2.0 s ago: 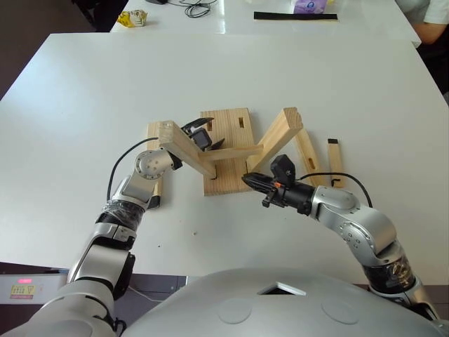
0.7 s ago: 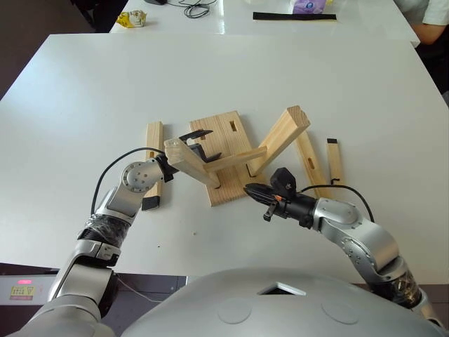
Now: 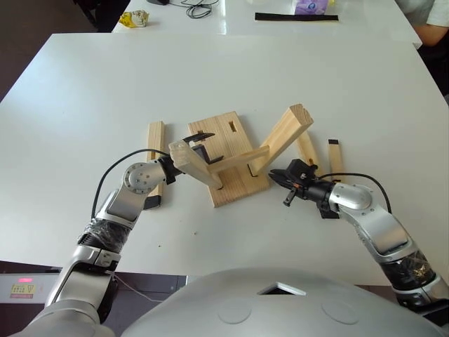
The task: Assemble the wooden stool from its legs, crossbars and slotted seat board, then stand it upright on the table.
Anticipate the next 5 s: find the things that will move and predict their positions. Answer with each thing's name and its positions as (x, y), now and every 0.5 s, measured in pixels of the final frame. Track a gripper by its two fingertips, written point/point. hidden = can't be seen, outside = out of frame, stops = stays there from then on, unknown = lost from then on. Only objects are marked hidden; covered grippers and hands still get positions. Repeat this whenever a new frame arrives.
wooden stool seat with two legs attached: (236, 154) (239, 155) (239, 150) (238, 143) (239, 143) (239, 143) (239, 143) (232, 133) (229, 130) (229, 134) (229, 134)
left gripper: (215, 134)/(224, 156) (218, 136)/(226, 158) (219, 136)/(227, 158) (220, 137)/(228, 158) (222, 136)/(230, 157) (225, 136)/(233, 157) (226, 136)/(233, 157) (224, 135)/(233, 157) (229, 140)/(239, 159) (226, 138)/(238, 154) (182, 106)/(192, 128)
right gripper: (268, 175)/(271, 171) (260, 189)/(264, 181) (255, 193)/(262, 183) (260, 171)/(267, 164) (240, 196)/(246, 185) (219, 214)/(224, 203) (218, 213)/(224, 203) (235, 195)/(242, 187) (251, 176)/(260, 170) (260, 164)/(270, 159) (258, 171)/(267, 164)

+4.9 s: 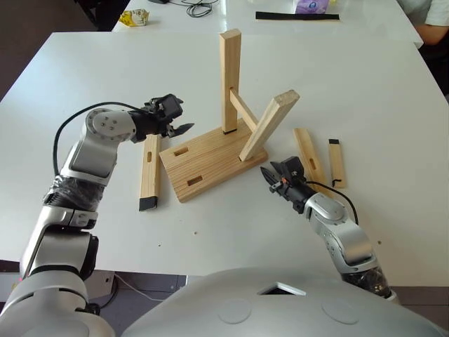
wooden stool seat with two legs attached: (229, 134) (229, 135) (242, 138) stops
left gripper: (183, 102)/(194, 124) (177, 121)/(181, 143) (200, 150)/(201, 174) (209, 153)/(213, 177) (187, 131)/(202, 147) (165, 110)/(190, 118) (173, 117)/(199, 124) (179, 119)/(205, 126) (180, 118)/(206, 126) stops
right gripper: (260, 167)/(270, 161) (248, 185)/(257, 176) (263, 175)/(272, 168) (273, 165)/(282, 157) (310, 156)/(323, 149) (344, 151)/(360, 146) (336, 163)/(353, 157) (333, 170)/(351, 166) (333, 172)/(351, 168) stops

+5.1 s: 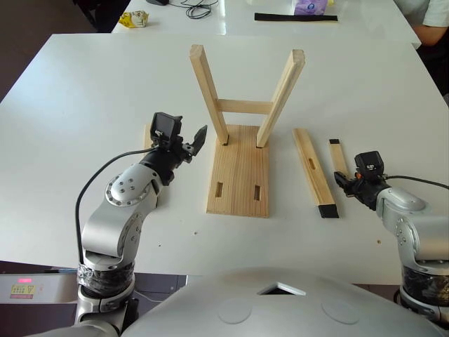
short wooden crossbar: (340, 163) (340, 162) (361, 144) (365, 13) (289, 62) (277, 86) (273, 111) (270, 122) (267, 130) (268, 135) (268, 139)
left gripper: (182, 117)/(207, 125) (177, 112)/(201, 119) (134, 102)/(161, 109) (169, 51)/(193, 67) (264, 46)/(279, 66) (286, 77)/(302, 96) (286, 91)/(302, 114) (285, 104)/(300, 129) (285, 117)/(299, 145) (284, 124)/(295, 147) (283, 131)/(291, 150)
right gripper: (335, 172)/(350, 171) (336, 172)/(350, 171) (355, 154)/(369, 154) (358, 38)/(373, 32) (303, 97)/(309, 81) (294, 122)/(298, 105) (289, 141)/(294, 125) (288, 150)/(291, 133) (287, 156)/(288, 138) (287, 160)/(287, 141) (287, 163)/(286, 145)

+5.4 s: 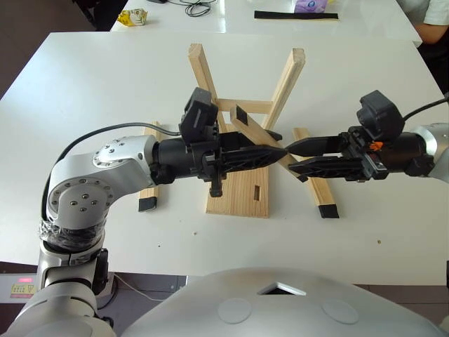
short wooden crossbar: (268, 143) (224, 147) (159, 124) (132, 136) (131, 149) (132, 154) (142, 160) (153, 162) (160, 161) (162, 163) (165, 164)
slotted wooden leg with black tip: (149, 166) (149, 166) (149, 166) (149, 166) (150, 166) (154, 171) (161, 179) (168, 182) (174, 182) stops
left gripper: (283, 137)/(288, 152) (239, 143)/(243, 159) (170, 118)/(175, 133) (142, 130)/(146, 143) (140, 143)/(144, 156) (141, 148)/(145, 160) (151, 154)/(154, 167) (162, 157)/(163, 170) (167, 157)/(169, 171) (165, 158)/(170, 177) (162, 158)/(170, 184)
right gripper: (288, 166)/(285, 148) (293, 171)/(295, 145) (303, 168)/(312, 142) (311, 160)/(322, 136) (313, 154)/(325, 129) (311, 154)/(323, 129) (309, 154)/(321, 130) (304, 158)/(315, 133) (300, 162)/(310, 137) (298, 165)/(309, 139) (297, 167)/(308, 142)

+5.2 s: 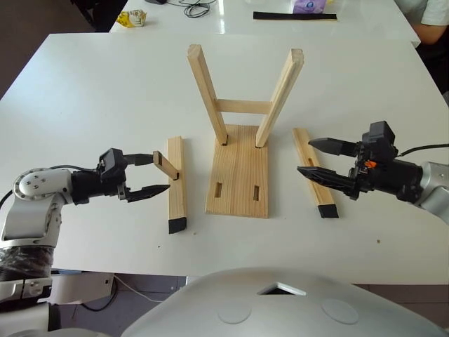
left gripper: (161, 159)/(170, 186) (165, 118)/(179, 153) (178, 104)/(193, 136) (176, 74)/(193, 110) (176, 118)/(190, 143) (178, 119)/(192, 143) (181, 105)/(195, 131) (183, 92)/(197, 121) (181, 91)/(196, 120) (180, 89)/(195, 120) (180, 86)/(195, 116)
right gripper: (297, 168)/(308, 143) (300, 163)/(311, 137) (296, 160)/(307, 134) (291, 160)/(303, 135) (289, 162)/(301, 136) (288, 163)/(300, 137) (288, 163)/(299, 137) (287, 163)/(298, 137) (288, 159)/(299, 133) (288, 155)/(300, 129) (289, 154)/(301, 127)

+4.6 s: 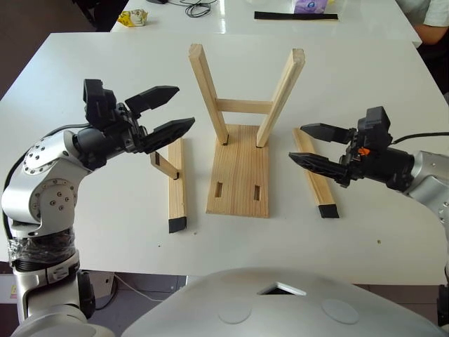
short wooden crossbar: (164, 165) (164, 165) (164, 164) (164, 163) (165, 162) (165, 162) (167, 162) (154, 152) (147, 142) hidden hidden
slotted wooden leg with black tip: (177, 184) (177, 184) (177, 184) (177, 184) (177, 184) (177, 184) (177, 184) (165, 172) (161, 164) (136, 88) (112, 14)
left gripper: (180, 88)/(195, 119) (180, 85)/(195, 115) (180, 95)/(195, 120) (130, 80)/(146, 101) (129, 148)/(147, 163) (160, 197)/(181, 204) (166, 189)/(188, 196) (146, 182)/(165, 186) (145, 175)/(163, 178) (126, 87)/(148, 88) (105, 0)/(133, 0)
right gripper: (288, 154)/(300, 128) (290, 153)/(301, 127) (290, 153)/(301, 126) (295, 160)/(309, 136) (305, 162)/(324, 141) (305, 159)/(326, 138) (300, 158)/(320, 136) (301, 156)/(321, 135) (303, 149)/(324, 127) (312, 130)/(332, 109) (321, 114)/(340, 92)

